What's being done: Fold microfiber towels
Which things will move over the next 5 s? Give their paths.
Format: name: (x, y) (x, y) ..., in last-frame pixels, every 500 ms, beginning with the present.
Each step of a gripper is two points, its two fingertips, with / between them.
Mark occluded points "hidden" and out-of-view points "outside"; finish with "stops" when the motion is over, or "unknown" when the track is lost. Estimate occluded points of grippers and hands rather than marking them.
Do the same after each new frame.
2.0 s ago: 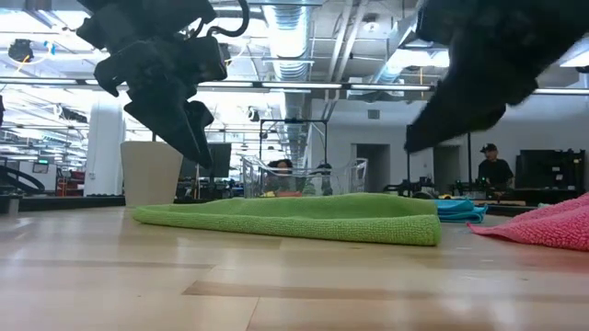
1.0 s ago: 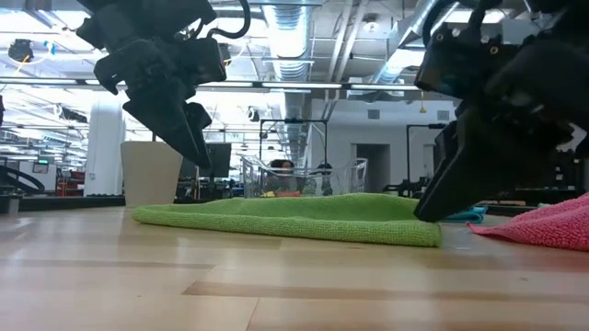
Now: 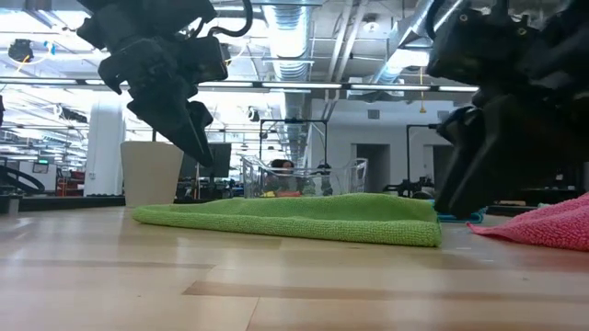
green microfiber towel: (299, 219) (299, 219) (299, 219) (299, 219) (300, 219) (301, 218) (303, 217) (345, 200) (337, 229) (338, 231) (341, 235)
robot's left gripper: (210, 166)/(199, 158) (210, 166)/(199, 158) (211, 166)/(199, 158) (212, 165)/(200, 158) (214, 164)/(203, 158) (215, 164)/(204, 158) (215, 163)/(205, 157) (224, 157)/(215, 149) (292, 150)/(281, 140) (314, 218)/(304, 212) (312, 222)/(303, 218)
robot's right gripper: (454, 213)/(438, 210) (443, 239)/(429, 231) (437, 232)/(437, 232) (451, 206)/(435, 201) (448, 228)/(422, 215) (442, 246)/(421, 232) (433, 211)/(431, 210) (442, 143)/(434, 143) (447, 160)/(417, 158) (436, 257)/(412, 244) outside/(562, 237)

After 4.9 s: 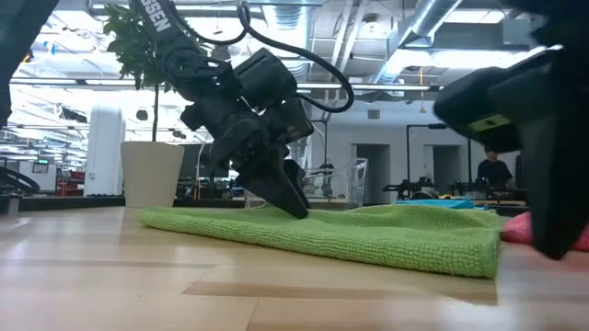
green microfiber towel: (341, 235) (341, 235) (352, 238) (350, 237) (327, 234) stops
robot's left gripper: (312, 222)/(302, 219) (314, 177)/(306, 166) (304, 238)/(293, 237) (305, 238)/(294, 237) (292, 222)/(280, 219) (295, 182)/(280, 174) (259, 217)/(238, 223) (250, 212)/(229, 214) (271, 129)/(255, 120) (271, 131)/(261, 122) (274, 187)/(264, 187)
robot's right gripper: outside/(558, 248) (419, 172)/(410, 162) (422, 237)/(417, 226) (408, 170)/(407, 163) (424, 207)/(423, 200) (377, 151)/(379, 148) (408, 159)/(393, 158) (433, 273)/(411, 262) (482, 90)/(435, 107) (487, 289)/(424, 254) (455, 272)/(452, 271)

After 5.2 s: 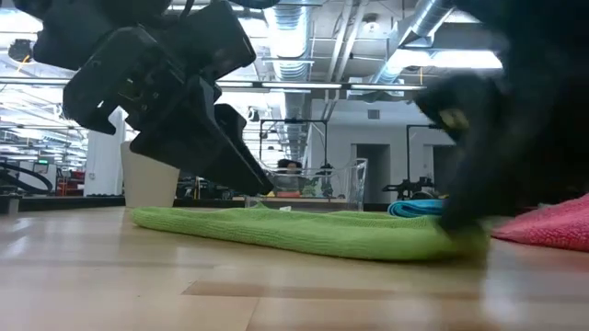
green microfiber towel: (326, 232) (317, 211) (298, 197) (272, 190) (234, 211) (218, 209) (203, 206) (196, 204) (195, 203) (197, 205) (200, 209)
robot's left gripper: (270, 192)/(259, 194) (265, 197)/(251, 202) (214, 180)/(199, 187) (183, 200)/(169, 213) (181, 208)/(167, 221) (169, 176)/(157, 189) (145, 185)/(132, 202) (136, 205)/(123, 222) (140, 206)/(126, 223) (138, 205)/(124, 223) (133, 175)/(122, 189)
robot's right gripper: (439, 223)/(433, 221) (299, 155)/(298, 155) (246, 129)/(246, 128) (218, 101)/(218, 102) (138, 158)/(139, 158) (134, 187)/(135, 186) (122, 150)/(123, 150) (126, 145)/(127, 145) (124, 136)/(125, 136) (113, 174)/(115, 173) (117, 191)/(119, 191)

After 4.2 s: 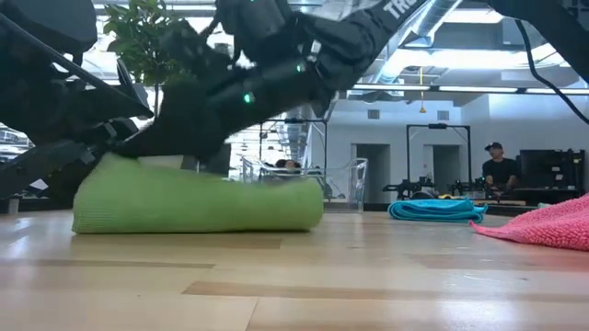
green microfiber towel: (195, 202) (198, 206) (201, 210) (204, 214) (204, 214) (204, 215) (201, 217) (197, 217) (199, 218) stops
robot's left gripper: (140, 206)/(126, 223) (132, 195)/(118, 213) (133, 171)/(123, 184) (140, 159)/(130, 167) (144, 183)/(132, 197) (144, 187)/(132, 202) (143, 188)/(133, 201) (161, 117)/(159, 123) (139, 198)/(132, 207) (134, 220)/(130, 231) (134, 216)/(130, 228)
robot's right gripper: (118, 155)/(120, 155) (115, 181)/(116, 180) (128, 199)/(130, 198) (130, 201)/(135, 198) (190, 131)/(196, 135) (265, 174)/(265, 175) (283, 219)/(284, 217) (276, 231)/(277, 229) (275, 230)/(276, 228) (250, 132)/(253, 135) (221, 233)/(227, 231)

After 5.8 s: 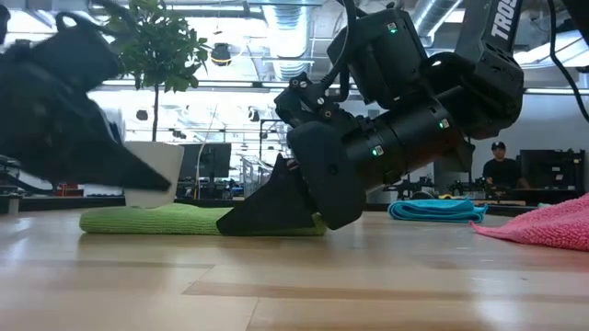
robot's left gripper: (168, 189)/(167, 190) (159, 228)/(158, 229) (157, 230)/(157, 230) (171, 160)/(171, 160) (161, 231)/(161, 231) (158, 235)/(158, 235) (164, 176)/(164, 176) (158, 225)/(158, 225) (152, 203)/(152, 203) (159, 187)/(159, 187) (179, 146)/(180, 146)
robot's right gripper: (224, 234)/(229, 232) (223, 140)/(225, 143) (230, 227)/(230, 227) (234, 247)/(234, 247) (237, 224)/(237, 224) (224, 185)/(224, 185) (229, 228)/(230, 228) (230, 229)/(230, 229) (231, 146)/(232, 146) (236, 224)/(236, 224) (265, 152)/(268, 155)

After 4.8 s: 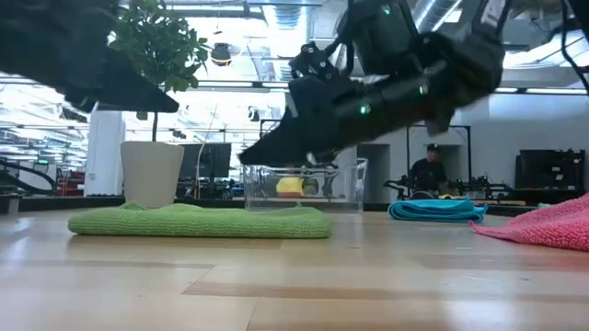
green microfiber towel: (201, 221) (201, 221) (201, 221) (206, 220) (211, 219) (216, 216) (221, 210) (232, 196) (243, 195) (260, 198) (253, 205)
robot's left gripper: (179, 109)/(179, 109) (185, 170)/(192, 171) (172, 199)/(181, 199) (170, 216)/(179, 217) (171, 220)/(172, 220) (196, 195)/(196, 195) (197, 173)/(197, 173) (188, 138)/(188, 138) (161, 160)/(161, 160) (160, 181)/(160, 181) (160, 181)/(160, 181)
robot's right gripper: (241, 161)/(243, 161) (272, 173)/(280, 178) (274, 207)/(283, 209) (276, 219)/(284, 220) (282, 231)/(285, 231) (286, 202)/(286, 203) (289, 192)/(289, 192) (299, 140)/(299, 141) (306, 123)/(306, 124) (306, 107)/(304, 109) (311, 65)/(304, 74)

